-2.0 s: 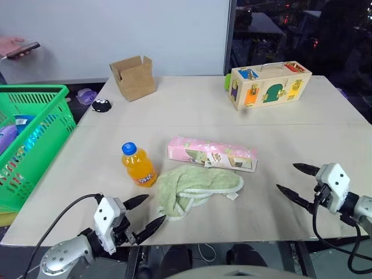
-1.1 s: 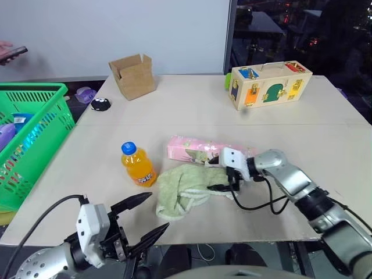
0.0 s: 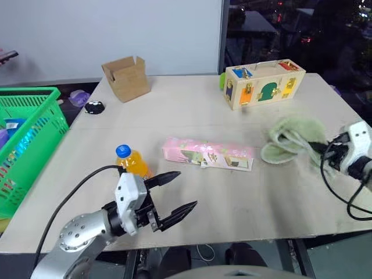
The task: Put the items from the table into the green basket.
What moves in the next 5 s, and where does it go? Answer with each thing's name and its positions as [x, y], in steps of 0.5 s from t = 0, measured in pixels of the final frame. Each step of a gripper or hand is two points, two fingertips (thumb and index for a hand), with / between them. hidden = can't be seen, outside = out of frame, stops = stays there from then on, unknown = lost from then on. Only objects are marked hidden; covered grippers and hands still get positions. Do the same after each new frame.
light green towel: [295, 143] [301, 149] [303, 155] [312, 158] [313, 159] [314, 160] [315, 160] [316, 160] [316, 160] [312, 157] [317, 161]
orange soda bottle: [134, 169] [133, 170] [130, 171] [137, 167] [137, 159] [142, 149] [147, 147] [148, 146] [147, 146] [139, 140] [67, 85]
left gripper: [181, 173]/[198, 201] [184, 170]/[201, 199] [185, 164]/[205, 192] [135, 183]/[162, 189] [104, 171]/[130, 176] [109, 187]/[129, 193] [108, 119]/[136, 128] [127, 126]/[141, 131] [143, 136]/[152, 139] [141, 138]/[149, 141] [60, 89]/[82, 94]
right gripper: [302, 141]/[301, 145] [302, 132]/[290, 144] [278, 136]/[262, 159] [247, 154]/[239, 187] [244, 153]/[238, 186] [239, 157]/[234, 192] [237, 154]/[233, 188] [238, 141]/[230, 173] [240, 134]/[230, 166] [239, 130]/[227, 162] [212, 118]/[201, 152]
human hand: [3, 51]/[8, 60] outside outside [5, 50]/[10, 60] [6, 47]/[11, 57] [10, 45]/[15, 56] [12, 43]/[17, 54] [12, 41]/[17, 53] [12, 41]/[17, 52] [5, 48]/[9, 56] [12, 44]/[16, 53]

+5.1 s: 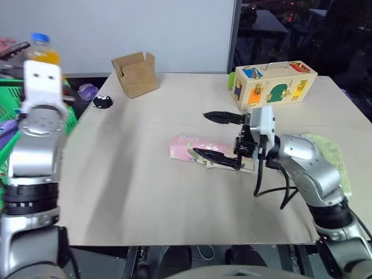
light green towel: [319, 162] [328, 172] [329, 172] [307, 157] [287, 146] [286, 146] [286, 145] [315, 163] [335, 179] stops
orange soda bottle: [44, 67] [1, 148] hidden hidden hidden hidden hidden hidden hidden hidden hidden
long pink box: [215, 154] [223, 155] [224, 155] [206, 155] [187, 150] [178, 137] [169, 124] [76, 95] [4, 122] [7, 121] [17, 116]
left gripper: [34, 72]/[60, 78] [0, 137]/[5, 142] [69, 121]/[88, 123] [170, 129]/[176, 150] [171, 139]/[175, 159] [161, 132]/[169, 149] [152, 126]/[163, 139] [66, 104]/[80, 110] [0, 113]/[7, 120] outside outside
right gripper: [203, 115]/[192, 149] [186, 115]/[178, 153] [211, 118]/[199, 150] [247, 126]/[231, 152] [248, 128]/[231, 154] [239, 128]/[224, 156] [230, 128]/[218, 157] [184, 115]/[176, 149] [165, 116]/[160, 154] [166, 114]/[160, 151] [169, 105]/[158, 138]
human hand: [15, 41]/[20, 52] [35, 34]/[40, 44] [39, 35]/[43, 46] [21, 41]/[26, 52] outside outside outside outside [57, 32]/[60, 42] stops

